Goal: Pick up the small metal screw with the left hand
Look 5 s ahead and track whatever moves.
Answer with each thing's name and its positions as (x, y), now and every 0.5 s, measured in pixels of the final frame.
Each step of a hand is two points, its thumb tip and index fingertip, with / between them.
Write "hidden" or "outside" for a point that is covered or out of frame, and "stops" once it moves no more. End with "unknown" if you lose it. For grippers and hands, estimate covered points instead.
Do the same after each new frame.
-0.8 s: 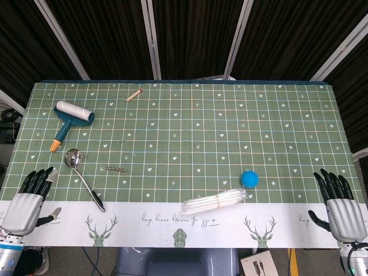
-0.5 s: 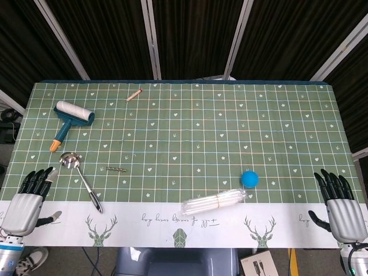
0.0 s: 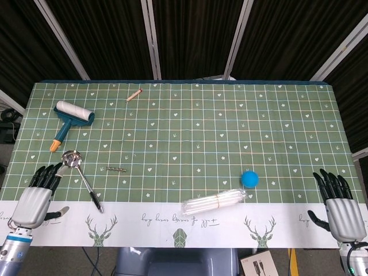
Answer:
small metal screw: (116, 169) (116, 169) (116, 169) (116, 169) (116, 169) (116, 169) (116, 169) (118, 168) (121, 164) (124, 154) (121, 145)
left hand: (68, 208)/(67, 166) (99, 193)/(103, 151) (126, 178)/(126, 165) (125, 175)/(125, 166) (124, 174)/(125, 167) (124, 173)/(126, 168) (124, 172)/(126, 168) (126, 170)/(127, 167) (128, 164)/(129, 161) (127, 152)/(127, 149) (123, 144)/(122, 140)

